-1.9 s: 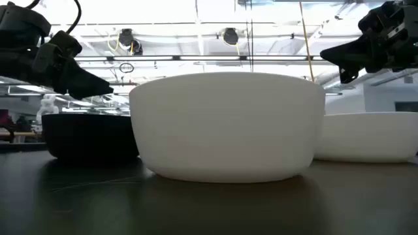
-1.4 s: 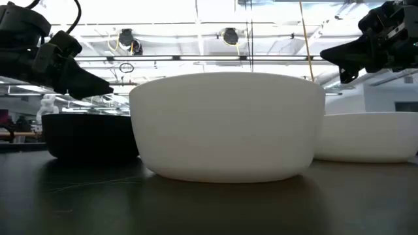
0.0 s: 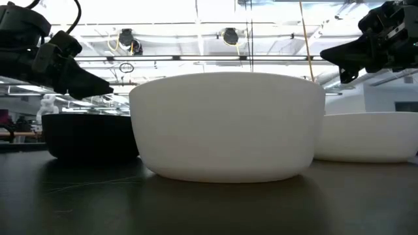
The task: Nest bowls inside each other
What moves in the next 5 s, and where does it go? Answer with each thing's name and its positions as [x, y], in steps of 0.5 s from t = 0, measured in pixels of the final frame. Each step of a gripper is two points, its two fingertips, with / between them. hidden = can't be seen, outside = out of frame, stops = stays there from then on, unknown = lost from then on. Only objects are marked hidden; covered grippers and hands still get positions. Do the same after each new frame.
left gripper: [109, 84]/[114, 90] [109, 84]/[114, 90] [109, 84]/[114, 90] [111, 78]/[115, 85] [113, 63]/[117, 72] [114, 57]/[118, 67] [113, 48]/[118, 57] [113, 48]/[118, 57] [114, 51]/[118, 60] [113, 46]/[118, 55] [114, 51]/[118, 60]
right gripper: [320, 53]/[321, 56] [320, 53]/[321, 56] [320, 53]/[321, 56] [320, 46]/[321, 49] [320, 41]/[321, 45] [319, 34]/[320, 37] [314, 43]/[315, 48] [312, 62]/[318, 71] [305, 78]/[315, 84] [301, 73]/[308, 78] [301, 97]/[309, 100]

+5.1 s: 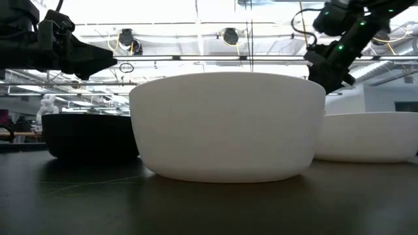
left gripper: [114, 53]/[118, 62] [114, 57]/[118, 66] [113, 59]/[118, 67] [113, 59]/[118, 68] [113, 59]/[118, 68] [113, 59]/[118, 68] [113, 60]/[117, 68] [113, 61]/[117, 69] stops
right gripper: [302, 103]/[310, 106] [306, 110]/[313, 112] [307, 122]/[314, 123] [307, 128]/[315, 129] [307, 129]/[315, 130] [311, 130]/[318, 131] [308, 141]/[314, 141] [307, 144]/[311, 144] [306, 142]/[308, 142] [302, 138]/[304, 138] [298, 133]/[300, 133]

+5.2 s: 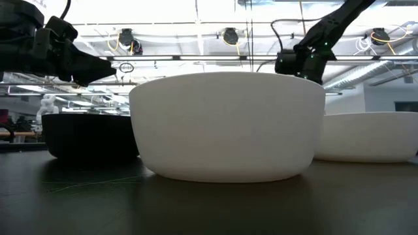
gray bowl: hidden hidden [287, 9] [289, 23] [279, 35] [260, 31] [242, 35] [230, 53] [219, 74] hidden hidden
right gripper: [297, 131]/[298, 131] [288, 73]/[290, 74] [280, 14]/[281, 17] [281, 27]/[282, 29] [272, 41]/[273, 44] [255, 40]/[256, 43] [239, 46]/[240, 49] [230, 67]/[232, 69] [223, 90]/[225, 91] [226, 101]/[228, 102] [229, 109]/[231, 110]

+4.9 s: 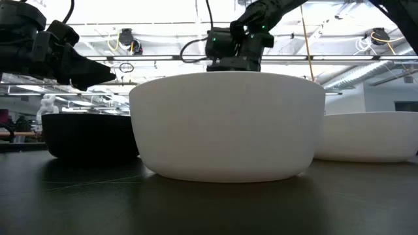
left gripper: [110, 69]/[116, 76] [110, 69]/[116, 77] [110, 69]/[116, 78] [110, 69]/[116, 78] [110, 69]/[116, 78] [110, 67]/[116, 76] [110, 63]/[116, 72] [111, 57]/[117, 67] [111, 54]/[117, 64] [112, 55]/[117, 67] [109, 57]/[112, 75]
right gripper: [229, 109]/[231, 110] [231, 111]/[234, 112] [234, 114]/[238, 114] [227, 106]/[233, 107] [220, 83]/[226, 86] [219, 43]/[221, 46] [272, 30]/[273, 33] [313, 37]/[315, 40] [320, 52]/[321, 55] [323, 57]/[323, 60] [323, 58]/[324, 61]

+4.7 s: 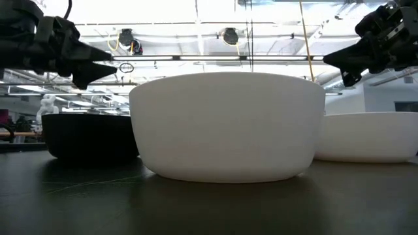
black bowl: [95, 138] [95, 138] [95, 138] [95, 138] [95, 138] [95, 136] [95, 135] [96, 117] [98, 73] [100, 29] [128, 14]
left gripper: [112, 56]/[118, 70] [106, 57]/[109, 79] [106, 110]/[106, 104] [106, 124]/[108, 118] [100, 140]/[103, 133] [102, 138]/[104, 133] [103, 136]/[105, 133] [107, 119]/[109, 117] [114, 78]/[115, 78] [121, 37]/[122, 39] [145, 20]/[146, 23]

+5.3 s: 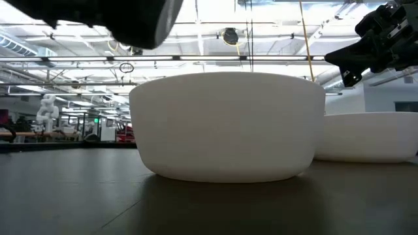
black bowl: [145, 5] [193, 17] [221, 51] [223, 76] hidden hidden hidden hidden hidden hidden hidden
large white bowl: [227, 127] [227, 127] [227, 127] [227, 127] [227, 127] [227, 127] [227, 127] [227, 127] [227, 126] [231, 124] [234, 122]
left gripper: [159, 10]/[160, 13] [203, 28]/[204, 31] [223, 65]/[225, 67] [218, 96]/[219, 97] [212, 109]/[214, 107] [209, 110]/[210, 108] [210, 100]/[211, 99] [216, 109]/[216, 107] [220, 116]/[220, 113] stops

